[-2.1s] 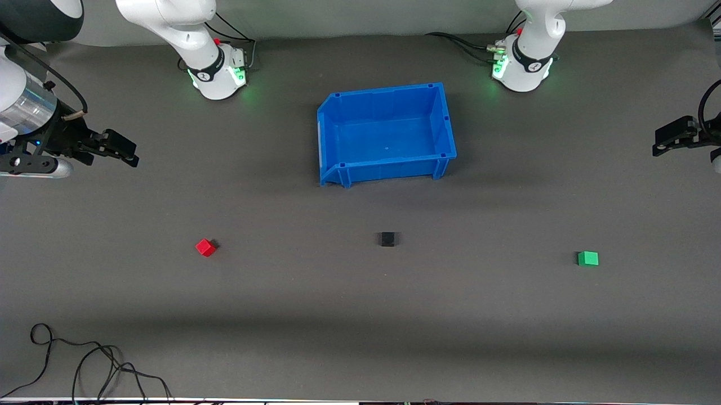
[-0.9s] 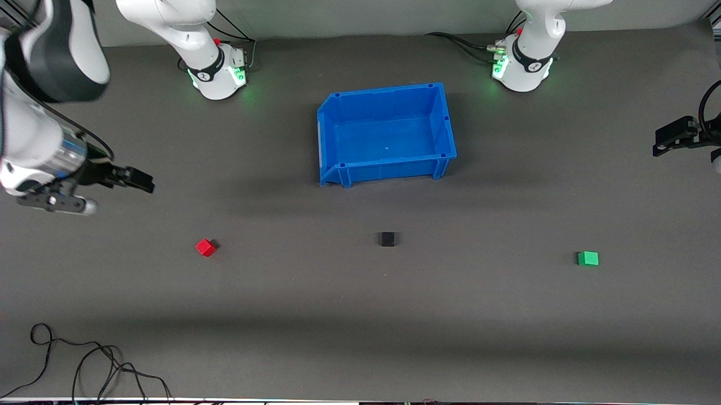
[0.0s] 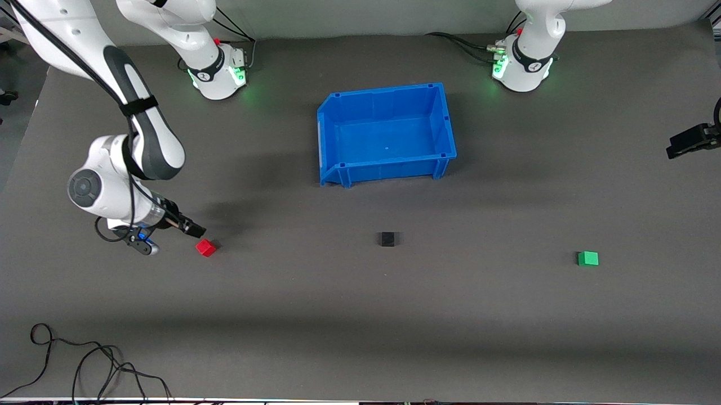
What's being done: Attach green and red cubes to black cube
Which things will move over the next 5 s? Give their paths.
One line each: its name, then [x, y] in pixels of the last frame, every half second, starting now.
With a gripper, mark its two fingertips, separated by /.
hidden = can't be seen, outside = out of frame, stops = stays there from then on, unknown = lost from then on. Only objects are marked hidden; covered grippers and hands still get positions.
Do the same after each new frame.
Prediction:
red cube: [206, 247] [206, 247] [206, 247] [206, 247] [206, 247] [207, 247] [220, 244] [257, 247] [300, 256] [293, 251] [288, 251]
green cube: [588, 259] [588, 259] [588, 259] [588, 259] [588, 259] [588, 259] [588, 259] [588, 259] [585, 258] [549, 255] [509, 249]
robot's left gripper: [669, 154]/[720, 148] [692, 165]/outside [674, 211]/[691, 175] [659, 241]/[661, 205] [622, 258]/[620, 226] [598, 267]/[597, 237] [597, 272]/[595, 242] [594, 267]/[594, 250] [594, 266]/[593, 254] [557, 263]/[557, 251] [514, 255]/[513, 243]
robot's right gripper: [180, 217]/[203, 232] [191, 229]/[209, 248] [191, 240]/[209, 260] [197, 241]/[214, 260] [198, 246]/[209, 258] [203, 250]/[210, 259] [219, 240]/[225, 252] [246, 242]/[249, 256] [299, 251]/[300, 265] [291, 243]/[293, 257] [287, 244]/[288, 258]

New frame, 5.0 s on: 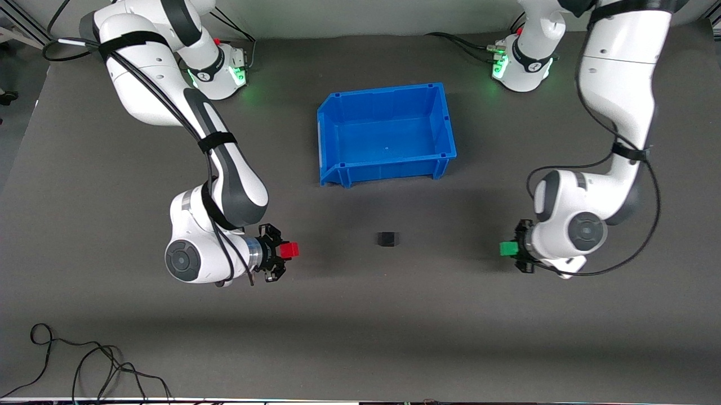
red cube: [288, 251] [302, 260] [344, 251] [354, 247] [363, 243] [369, 241] [372, 240] stops
green cube: [509, 249] [470, 242] [439, 244] [424, 241] [409, 239] [400, 238] stops
robot's left gripper: [514, 255]/[513, 243] [476, 249]/[476, 237] [443, 251]/[443, 239] [420, 246]/[420, 235] [409, 244]/[409, 233] [404, 245]/[404, 233] [405, 245]/[405, 234] [405, 246]/[405, 234] [406, 256]/[406, 233] [455, 287]/[454, 254] [535, 281]/[545, 244]
robot's right gripper: [287, 244]/[288, 258] [301, 252]/[300, 267] [345, 244]/[344, 258] [358, 243]/[357, 255] [366, 235]/[365, 248] [367, 236]/[366, 248] [371, 234]/[370, 246] [372, 231]/[370, 250] [372, 231]/[369, 261] [361, 234]/[357, 267] [318, 224]/[317, 262]

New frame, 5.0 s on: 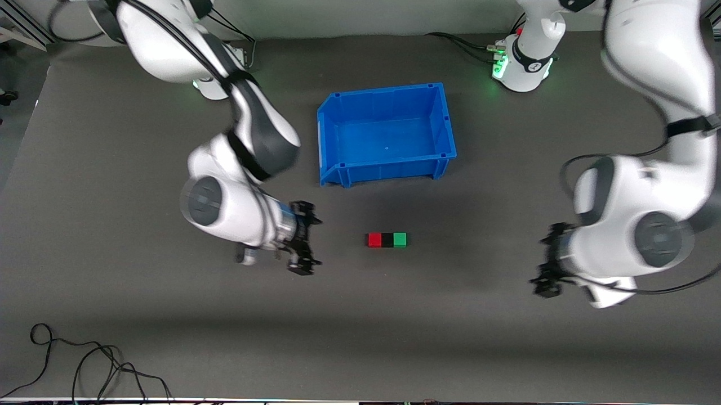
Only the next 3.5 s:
robot's left gripper: [535, 281]/[545, 244] [635, 233]/[660, 200] [677, 207]/[713, 177] [672, 201]/[719, 187] [660, 195]/[712, 189] [657, 185]/[710, 183] [639, 173]/[691, 172] [639, 166]/[690, 165]
robot's right gripper: [318, 224]/[317, 262] [245, 192]/[253, 230] [193, 172]/[208, 207] [140, 171]/[163, 198] [92, 160]/[124, 178] [83, 168]/[123, 178] [88, 171]/[129, 178] [81, 173]/[123, 179]

